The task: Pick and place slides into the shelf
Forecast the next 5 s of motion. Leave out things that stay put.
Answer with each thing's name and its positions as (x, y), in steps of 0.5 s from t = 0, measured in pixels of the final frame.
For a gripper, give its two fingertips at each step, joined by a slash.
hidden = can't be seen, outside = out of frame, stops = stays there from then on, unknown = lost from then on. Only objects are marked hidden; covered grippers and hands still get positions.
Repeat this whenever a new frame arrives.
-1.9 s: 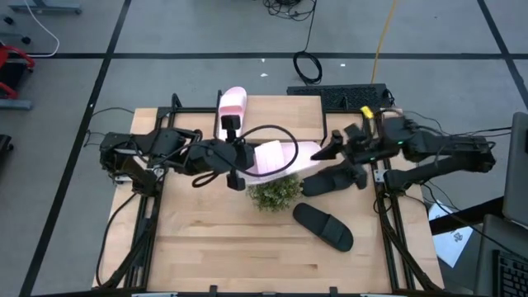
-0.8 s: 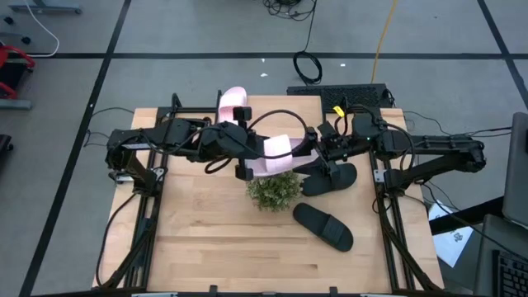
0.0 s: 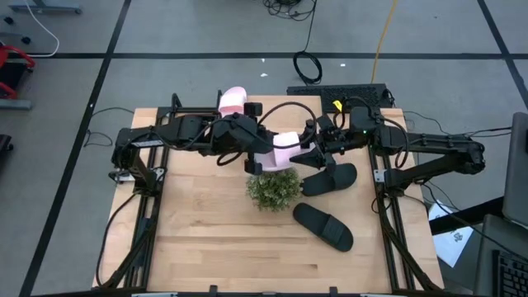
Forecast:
pink slide sandal: (288, 152) (288, 147) (288, 138) (290, 124) (291, 107) (288, 87) (289, 84) (290, 86) (291, 87) (298, 86) (279, 80)
robot's left gripper: (277, 136)/(277, 136) (277, 129)/(277, 129) (269, 112)/(270, 115) (263, 101)/(264, 106) (254, 92)/(256, 97) (258, 102)/(261, 107) (255, 106)/(258, 111) (253, 101)/(256, 105) (253, 101)/(256, 105) (252, 100)/(254, 105) (231, 91)/(234, 96)
robot's right gripper: (290, 158)/(285, 147) (287, 152)/(287, 150) (286, 141)/(286, 141) (286, 134)/(286, 134) (294, 102)/(294, 102) (291, 82)/(291, 82) (290, 79)/(290, 79) (289, 78)/(289, 78) (282, 83)/(282, 83) (292, 80)/(292, 80) (268, 73)/(268, 73)

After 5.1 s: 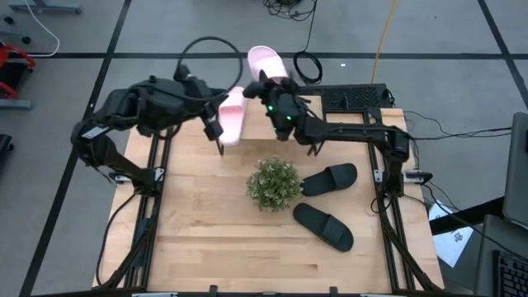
pink slide sandal: (273, 78) (268, 85) (268, 94) (264, 99) (261, 95) (258, 91) (255, 89) (253, 89) (250, 89) stops
robot's left gripper: (226, 91)/(229, 96) (211, 88)/(214, 93) (210, 91)/(213, 96) (210, 93)/(213, 98) (211, 91)/(213, 96) (198, 86)/(201, 90) (198, 88)/(201, 92) (202, 81)/(204, 83) (212, 83)/(214, 83) (211, 76)/(215, 76) (210, 75)/(216, 76)
robot's right gripper: (263, 70)/(263, 70) (261, 74)/(261, 74) (261, 82)/(261, 82) (257, 90)/(257, 90) (251, 93)/(251, 93) (249, 83)/(249, 83) (242, 85)/(242, 85) (240, 86)/(240, 86) (239, 84)/(239, 84) (239, 85)/(239, 85) (235, 84)/(235, 84)

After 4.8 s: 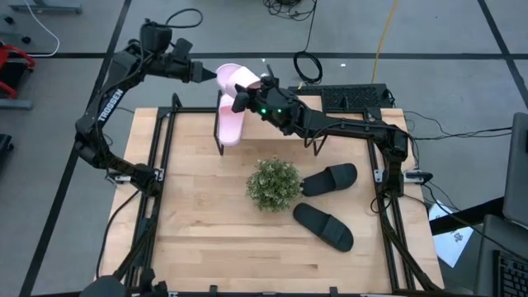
pink slide sandal: (248, 88) (243, 89) (243, 89) (234, 87) (225, 86) (225, 92) (231, 104) (237, 112) (243, 110) (252, 106) (260, 102)
robot's left gripper: (211, 75)/(216, 77) (213, 73)/(219, 74) (225, 81)/(227, 82) (221, 78)/(221, 78) (202, 70)/(202, 70) (205, 75)/(205, 75) (218, 91)/(218, 91) (223, 96)/(223, 96) (228, 98)/(229, 98) (232, 102)/(232, 102) (232, 77)/(232, 76)
robot's right gripper: (237, 84)/(237, 84) (233, 86)/(234, 86) (233, 87)/(233, 87) (228, 91)/(229, 90) (226, 93)/(227, 92) (239, 101)/(241, 98) (248, 118)/(248, 115) (247, 117)/(246, 111) (244, 116)/(242, 108) (248, 104)/(248, 101) (265, 89)/(265, 89)

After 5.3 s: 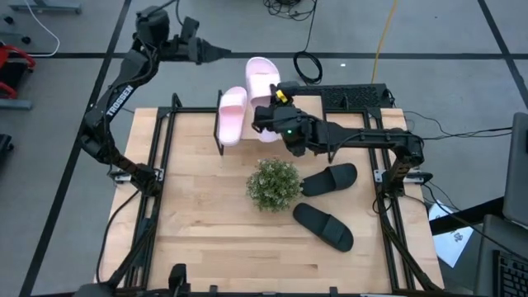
pink slide sandal: (265, 99) (262, 104) (262, 107) (261, 111) (259, 115) stops
robot's right gripper: (272, 86)/(272, 86) (267, 88)/(267, 88) (268, 88)/(268, 88) (268, 95)/(268, 95) (266, 99)/(266, 99) (266, 102)/(266, 102) (265, 101)/(265, 101) (261, 103)/(261, 103) stops

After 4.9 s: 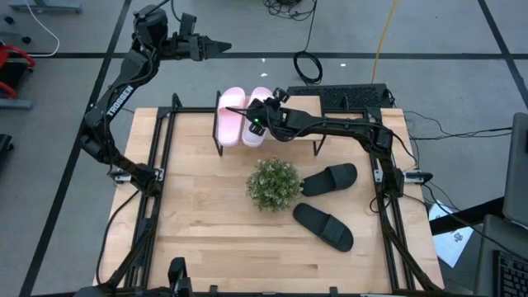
robot's left gripper: (230, 46)/(230, 47) (230, 46)/(230, 47) (230, 46)/(230, 47) (230, 46)/(230, 47) (230, 46)/(230, 47) (230, 47)/(230, 48) (235, 60)/(232, 64) (243, 83)/(238, 89) (248, 111)/(240, 118) (262, 139)/(256, 150) (263, 145)/(261, 158)
robot's right gripper: (261, 103)/(264, 100) (256, 103)/(259, 99) (255, 104)/(258, 100) (253, 105)/(258, 99) (250, 108)/(255, 100) (250, 106)/(256, 98) (263, 100)/(271, 90) (293, 124)/(303, 115) (310, 158)/(319, 151) (322, 165)/(330, 158) (323, 144)/(332, 138)

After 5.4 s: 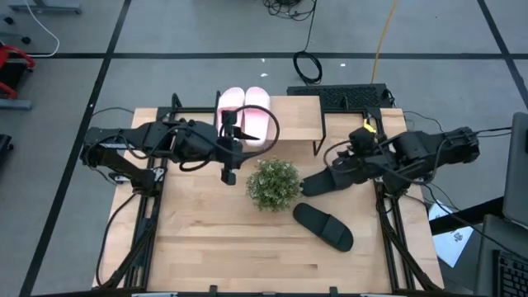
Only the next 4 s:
robot's left gripper: (260, 139)/(259, 152) (258, 133)/(258, 146) (257, 125)/(257, 138) (255, 118)/(257, 130) (253, 120)/(254, 132) (252, 119)/(252, 132) (250, 113)/(251, 125) (248, 108)/(250, 121) (248, 108)/(250, 120)
robot's right gripper: (338, 152)/(347, 147) (355, 165)/(364, 163) (334, 176)/(341, 174) (324, 185)/(328, 183) (318, 174)/(321, 171) (316, 164)/(319, 160) (337, 171)/(342, 167) (334, 185)/(338, 180) (328, 187)/(330, 182)

